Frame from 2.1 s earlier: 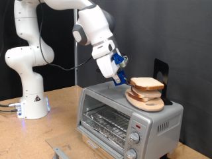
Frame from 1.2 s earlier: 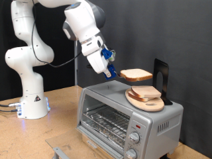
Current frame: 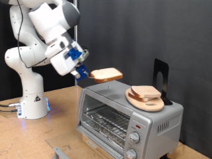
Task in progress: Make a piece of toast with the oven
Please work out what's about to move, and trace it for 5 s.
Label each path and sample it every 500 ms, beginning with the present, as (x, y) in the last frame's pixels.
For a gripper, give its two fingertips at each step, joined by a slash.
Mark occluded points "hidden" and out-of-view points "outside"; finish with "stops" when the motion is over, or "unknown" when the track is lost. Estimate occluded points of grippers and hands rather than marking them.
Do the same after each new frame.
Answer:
slice of white bread: (106, 75) (84, 84) (79, 95) (73, 110) (72, 120) (76, 119) (87, 122) (97, 124) (103, 122) (108, 120) (109, 118)
spatula with blue grip block: (85, 73) (65, 81) (59, 90) (54, 103) (51, 112) (53, 112) (65, 116) (75, 118) (81, 115) (85, 111) (78, 106)
gripper: (79, 77)/(83, 73) (57, 84)/(62, 80) (52, 88)/(58, 84) (46, 108)/(52, 103) (44, 116)/(50, 111) (48, 116)/(51, 111) (53, 121)/(55, 115) (72, 122)/(73, 117) (83, 119)/(81, 114) (80, 114)/(78, 110) (71, 109)/(70, 105)

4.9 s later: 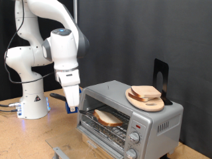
slice of white bread: (108, 118) (111, 118) (112, 118) stops
spatula with blue grip block: (78, 107) (79, 105) (72, 104) (65, 104) (58, 104) (63, 93) (66, 84) (79, 76) (98, 68) (110, 68) (114, 73)
gripper: (72, 110)/(71, 106) (73, 108)/(72, 104) (78, 108)/(77, 104) (66, 109)/(66, 104) (54, 107)/(55, 102) (58, 101)/(59, 96) (63, 84)/(64, 80) (75, 80)/(75, 76) (95, 72)/(94, 68) (108, 70)/(106, 67) (111, 76)/(109, 73)

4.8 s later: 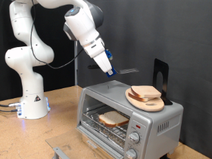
spatula with blue grip block: (113, 70) (114, 77) (115, 82) (116, 83) stops
gripper: (111, 73)/(109, 70) (111, 81)/(110, 77) (112, 86)/(111, 82) (114, 87)/(111, 80) (116, 79)/(112, 73) (112, 76)/(109, 70) (96, 77)/(92, 69) (75, 79)/(74, 71) (70, 79)/(69, 68) (69, 81)/(68, 66) (57, 87)/(65, 69)

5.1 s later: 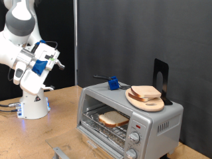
glass toaster oven door: (82, 151) (82, 151) (82, 151) (82, 151) (82, 151) (82, 151) (82, 151) (82, 149) (85, 139) (91, 129) (98, 124)
gripper: (55, 88)/(63, 70) (52, 89)/(60, 70) (42, 102)/(53, 83) (42, 103)/(52, 84) (34, 123)/(47, 106) (35, 141)/(49, 124) (45, 150)/(57, 133) (58, 142)/(67, 124) (62, 123)/(65, 103) (69, 109)/(71, 89) (81, 97)/(83, 77)

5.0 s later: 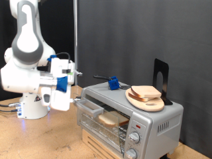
glass toaster oven door: (98, 124) (102, 122) (103, 121) stops
gripper: (81, 97)/(83, 77) (96, 87)/(98, 68) (98, 83)/(101, 65) (86, 80)/(90, 61) (82, 83)/(88, 66) (78, 70)/(85, 52) (78, 72)/(86, 54) (82, 80)/(92, 60) (84, 85)/(95, 65) (86, 95)/(100, 73) (82, 105)/(97, 83)

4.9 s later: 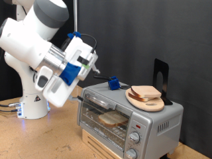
gripper: (83, 100)/(97, 78) (80, 119)/(98, 97) (85, 127)/(99, 104) (94, 131)/(105, 106) (97, 148)/(106, 122) (97, 146)/(104, 120) outside/(108, 139) outside/(110, 141) outside/(113, 149) outside/(124, 152) outside/(136, 148)

